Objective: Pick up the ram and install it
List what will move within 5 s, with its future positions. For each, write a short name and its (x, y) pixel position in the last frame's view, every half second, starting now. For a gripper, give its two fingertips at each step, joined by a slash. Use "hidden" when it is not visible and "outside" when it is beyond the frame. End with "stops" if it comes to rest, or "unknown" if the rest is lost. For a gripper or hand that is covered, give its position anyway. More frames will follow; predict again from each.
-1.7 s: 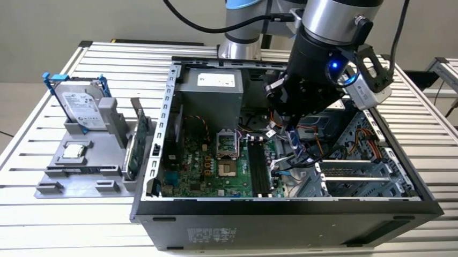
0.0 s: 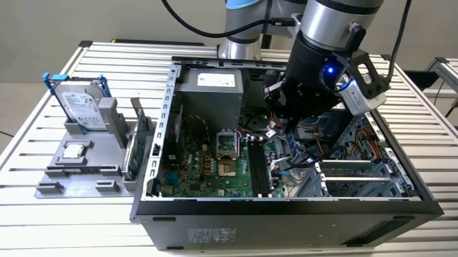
RAM stick: (291, 138) (289, 139) (288, 139) (286, 140) (284, 140) (282, 141) (280, 142) (279, 143) stops
gripper: (287, 130)/(287, 130) (288, 130)/(288, 130) (287, 130)/(287, 130) (285, 131)/(285, 131) (283, 132)/(283, 132) (280, 133)/(280, 133) (278, 135)/(278, 135) stops

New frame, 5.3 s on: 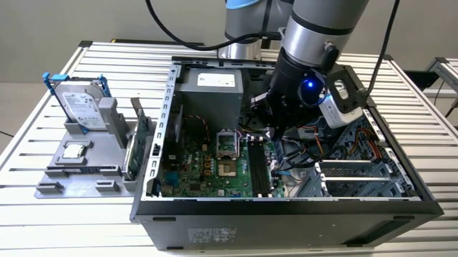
RAM stick: (277, 146) (276, 148) (275, 149) (273, 151) (273, 153) (273, 154) (272, 155) (272, 156) stops
gripper: (275, 137)/(275, 137) (275, 139)/(275, 139) (274, 141)/(274, 141) (273, 143)/(273, 143) (272, 145)/(272, 145) (272, 147)/(272, 147) (271, 148)/(271, 148) (271, 148)/(271, 148) stops

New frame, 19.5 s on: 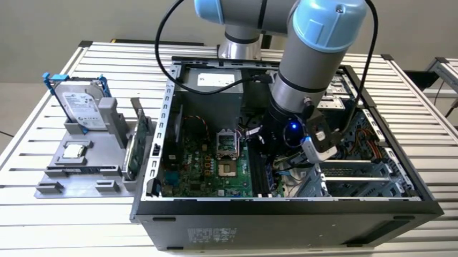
gripper: (268, 162)/(268, 162) (268, 162)/(268, 162) (267, 162)/(267, 162) (267, 163)/(267, 163) (267, 163)/(267, 163) (276, 162)/(259, 162) (288, 161)/(249, 159) (288, 160)/(249, 159) (289, 157)/(250, 156) (291, 154)/(251, 153) (291, 153)/(251, 152)

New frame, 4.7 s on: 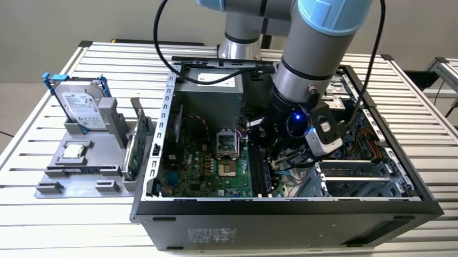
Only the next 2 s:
gripper: (291, 153)/(251, 152) (270, 156)/(270, 156) stops

